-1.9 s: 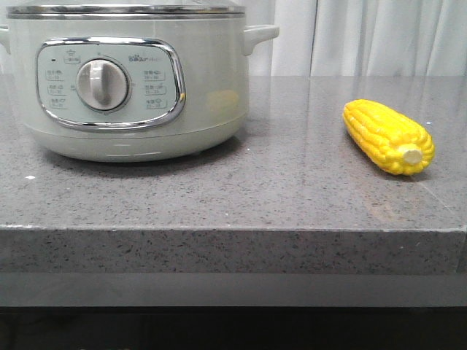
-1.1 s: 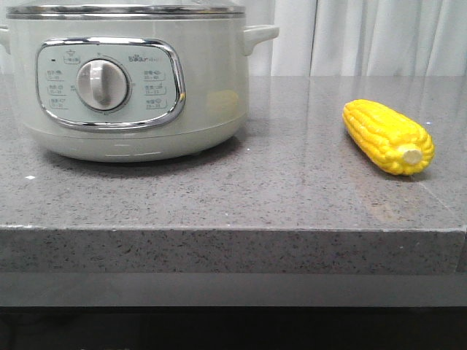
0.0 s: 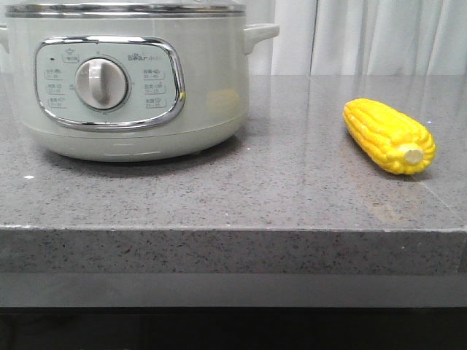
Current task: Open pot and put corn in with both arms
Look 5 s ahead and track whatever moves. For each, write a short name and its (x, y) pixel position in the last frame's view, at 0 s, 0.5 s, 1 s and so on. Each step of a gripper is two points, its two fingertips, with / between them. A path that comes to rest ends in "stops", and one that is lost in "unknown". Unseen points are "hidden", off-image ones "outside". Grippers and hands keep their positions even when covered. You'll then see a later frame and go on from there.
robot's right gripper: outside outside outside outside outside outside outside outside outside outside (366, 87)/(417, 97)

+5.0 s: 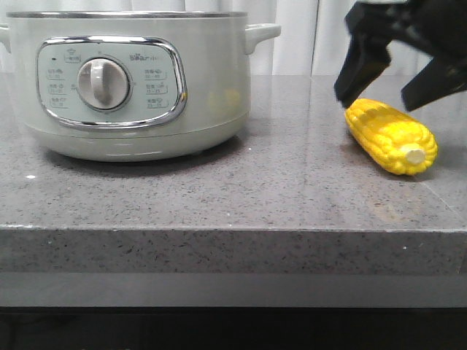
yellow corn cob: (389, 136) (382, 96) hidden (150, 23) hidden hidden hidden hidden hidden hidden hidden
robot's right gripper: (364, 90)/(415, 100) (363, 102)/(394, 108) outside (161, 17)/(191, 24) outside outside outside outside outside stops

